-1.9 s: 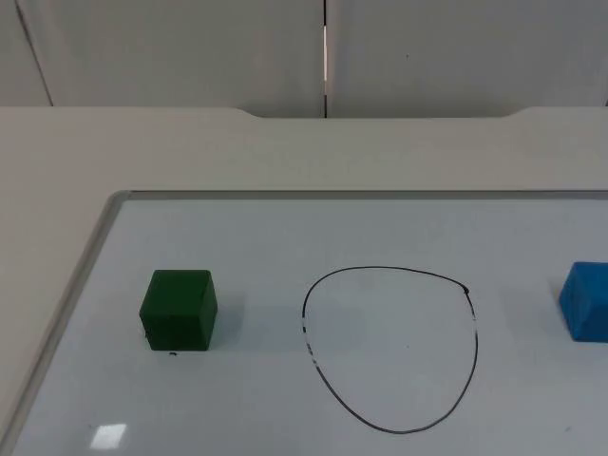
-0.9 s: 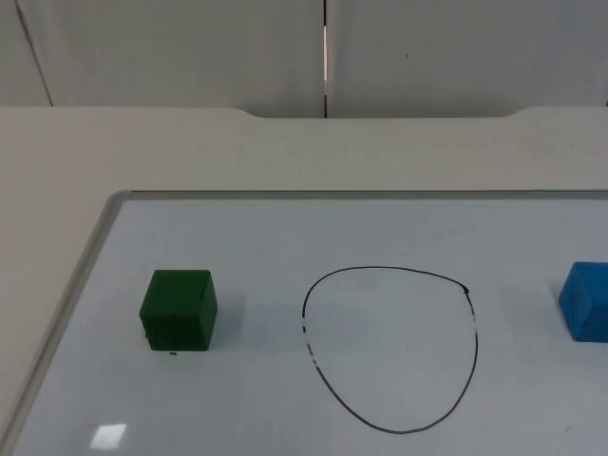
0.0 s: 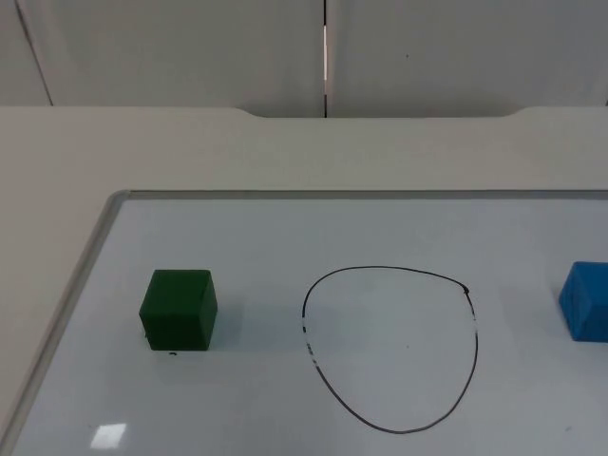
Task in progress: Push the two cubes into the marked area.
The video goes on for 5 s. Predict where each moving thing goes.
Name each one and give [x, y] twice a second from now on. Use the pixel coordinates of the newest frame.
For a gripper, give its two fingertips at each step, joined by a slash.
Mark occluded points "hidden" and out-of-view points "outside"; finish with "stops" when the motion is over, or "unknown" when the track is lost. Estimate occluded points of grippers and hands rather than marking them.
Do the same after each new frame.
green cube: [179, 310] [179, 310] [179, 310] [179, 310] [179, 310] [179, 310] [179, 310] [184, 310] [192, 310] [199, 310] [207, 310]
robot's left gripper: outside outside outside outside [41, 273]/[41, 273] [68, 310]/[68, 310] [110, 315]/[110, 315] [141, 320]/[141, 320] [159, 327]/[159, 327] [161, 320]/[161, 320] [172, 316]/[172, 316]

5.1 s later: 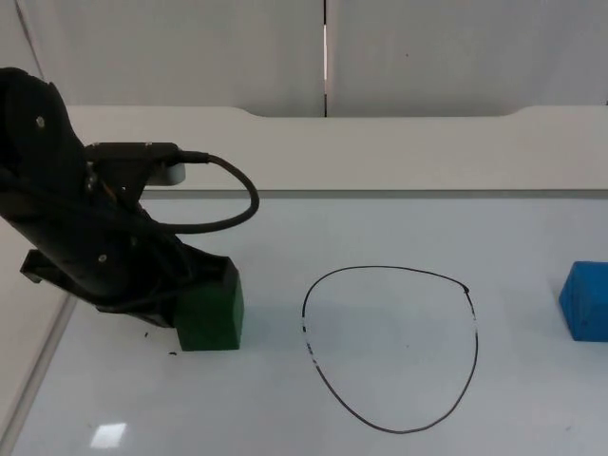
green cube: [208, 310] [227, 310] [244, 311] [254, 312] [261, 313] [281, 313] [294, 314] [311, 314] [315, 312] [322, 312] [342, 313]
robot's left gripper: [172, 317]/[172, 317] [188, 313]/[188, 313] [207, 316]/[207, 316] [224, 322]/[224, 322] [226, 313]/[226, 313] [242, 314]/[242, 314] [255, 315]/[255, 315] [274, 317]/[274, 317] [276, 310]/[276, 310] [285, 307]/[285, 307] [304, 307]/[304, 307]

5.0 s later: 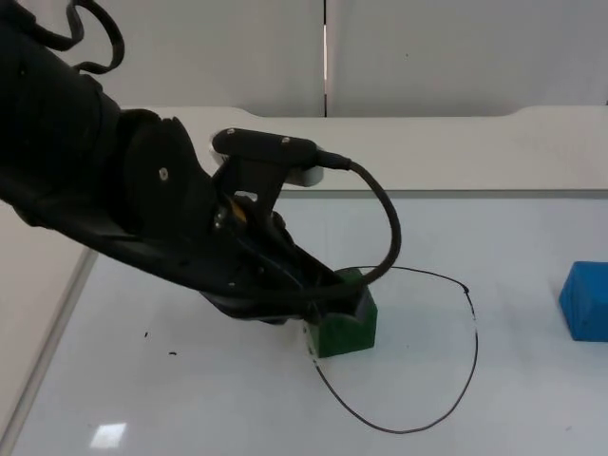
green cube: [342, 313] [342, 313] [344, 312] [351, 310] [360, 308] stops
robot's left gripper: [304, 307]/[304, 307] [308, 297]/[308, 297] [302, 327]/[302, 327] [316, 331]/[316, 331] [324, 320]/[324, 320] [295, 189]/[295, 189] [127, 102]/[127, 102] outside outside outside outside

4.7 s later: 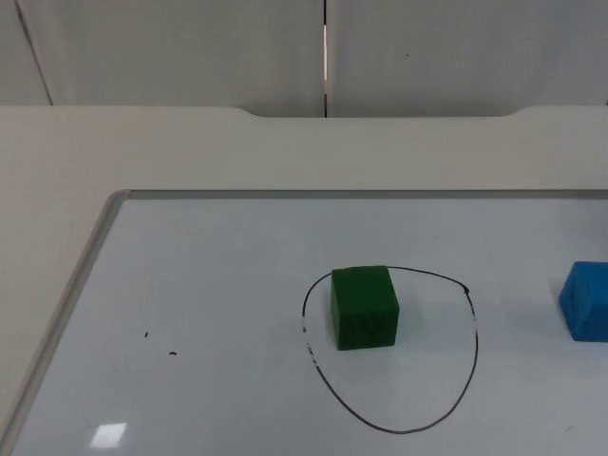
blue cube: [602, 302] [602, 302] [602, 302] [602, 302] [602, 302] [589, 302] [567, 304] [544, 305] [527, 306] [515, 306] [499, 306]
robot's right gripper: outside outside outside outside outside outside outside outside [601, 284]/[601, 284] [577, 279]/[577, 279] [562, 277]/[562, 277]

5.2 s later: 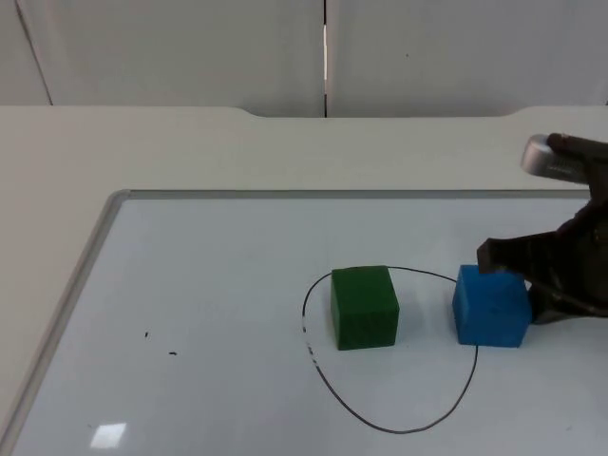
blue cube: [492, 306] [457, 304] [436, 303] stops
robot's right gripper: [559, 293]/[559, 293] [512, 285]/[512, 285] [496, 283]/[496, 283] [570, 140]/[570, 140] outside outside outside outside outside outside outside

